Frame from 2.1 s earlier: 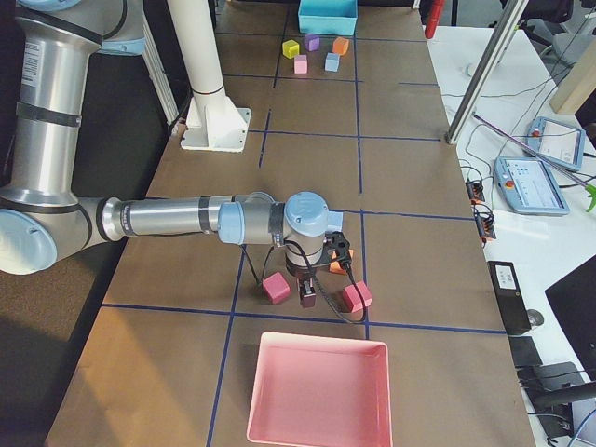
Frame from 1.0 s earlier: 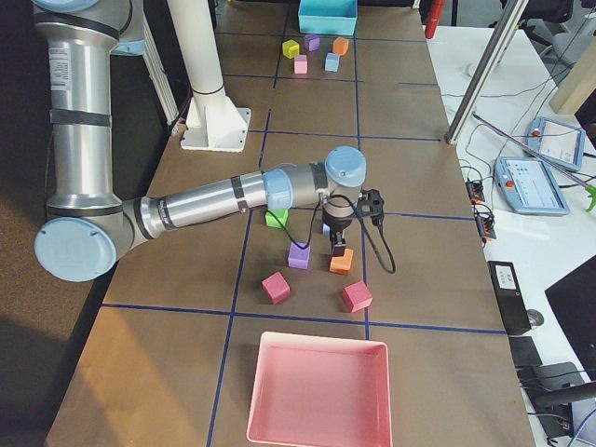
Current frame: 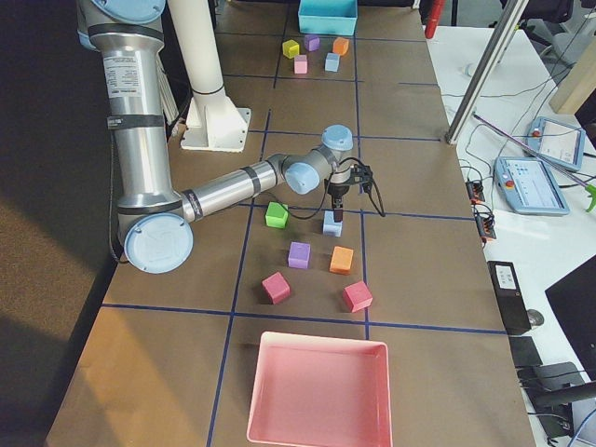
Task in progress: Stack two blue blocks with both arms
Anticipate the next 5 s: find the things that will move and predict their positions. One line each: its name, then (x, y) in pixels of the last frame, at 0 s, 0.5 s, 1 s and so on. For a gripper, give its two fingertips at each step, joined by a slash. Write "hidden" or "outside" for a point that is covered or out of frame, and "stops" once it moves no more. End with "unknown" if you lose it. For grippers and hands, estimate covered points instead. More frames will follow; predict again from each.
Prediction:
light blue block: (332, 223) (332, 223) (333, 222) (338, 199) (343, 176) (344, 148) (341, 129) stops
left gripper: (338, 222)/(337, 213) (334, 227)/(334, 218) (330, 232)/(331, 220) (336, 208)/(337, 197) (341, 184)/(343, 174) (341, 155)/(343, 146) (339, 134)/(340, 126) (339, 131)/(339, 123) (345, 133)/(346, 126) (374, 154)/(379, 148) (359, 214)/(361, 208)

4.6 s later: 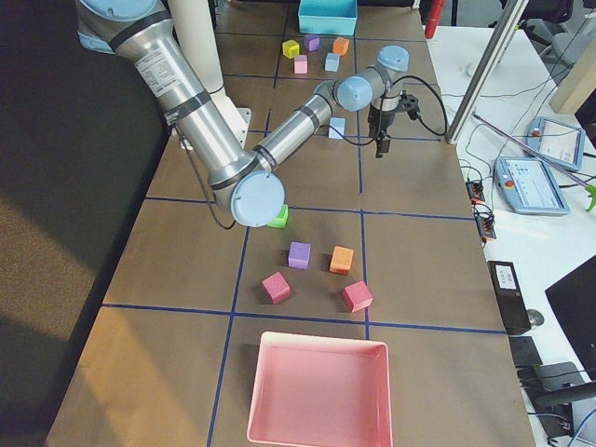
light blue block: (332, 62) (332, 62) (332, 62) (332, 62) (332, 62) (333, 62) (334, 65) (336, 83) (337, 101) (339, 110) (340, 114)
left gripper: (379, 157)/(385, 152) (356, 226)/(356, 220) (332, 294)/(328, 288) (326, 309)/(321, 303) stops
right gripper: outside outside (342, 26)/(343, 21) (336, 50)/(336, 44) (333, 62)/(333, 56) (333, 65)/(333, 58) (333, 71)/(333, 63) (335, 89)/(335, 81) (336, 107)/(336, 98) (337, 116)/(338, 107) (338, 121)/(339, 112)

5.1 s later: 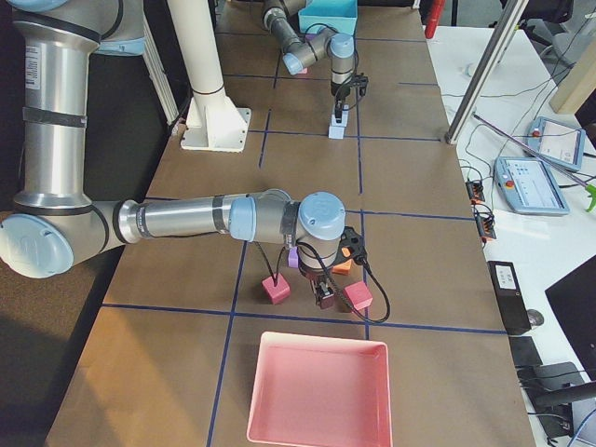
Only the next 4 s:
left gripper: (326, 308)/(320, 302) (325, 309)/(320, 302) (325, 310)/(319, 303) (318, 317)/(315, 310) (314, 322)/(312, 313) (315, 320)/(313, 312) stops
right gripper: (338, 122)/(339, 114) (343, 111)/(344, 104) (347, 101)/(348, 94) outside outside outside outside outside outside

